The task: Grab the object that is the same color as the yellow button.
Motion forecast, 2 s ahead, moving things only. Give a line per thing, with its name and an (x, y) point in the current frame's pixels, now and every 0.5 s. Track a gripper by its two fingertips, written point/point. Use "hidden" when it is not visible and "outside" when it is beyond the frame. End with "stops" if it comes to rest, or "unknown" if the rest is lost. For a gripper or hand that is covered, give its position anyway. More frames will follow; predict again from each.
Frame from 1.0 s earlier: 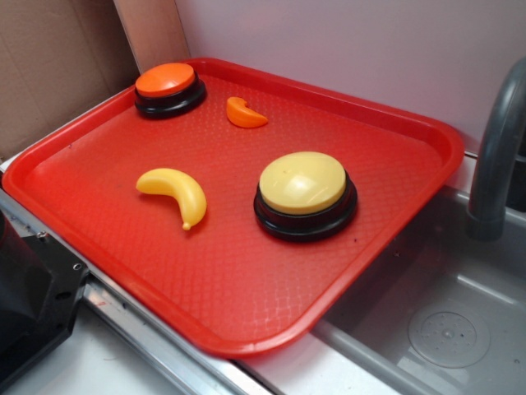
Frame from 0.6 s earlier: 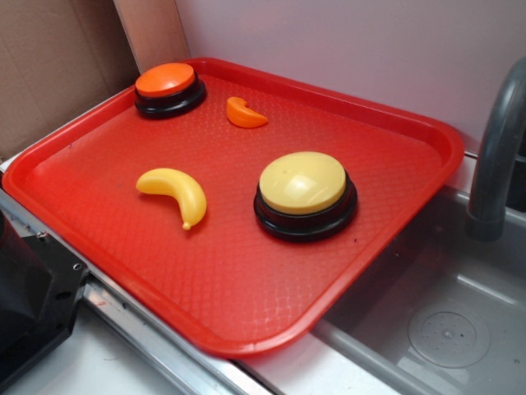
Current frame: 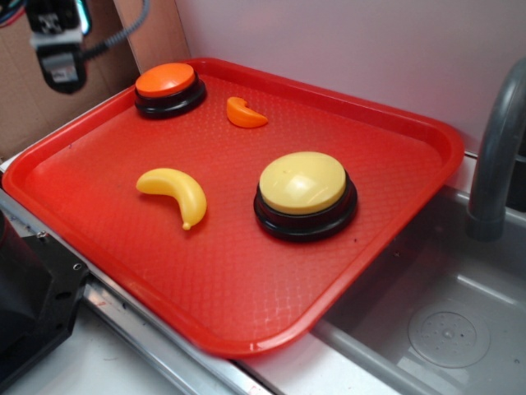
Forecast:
yellow toy banana: (178, 191) (178, 191) (175, 194) (128, 135) (81, 75)
robot's right gripper: (92, 48)/(90, 89) (179, 138)/(142, 181) (180, 182)/(140, 218) (180, 195)/(157, 219) (114, 119)/(105, 146)

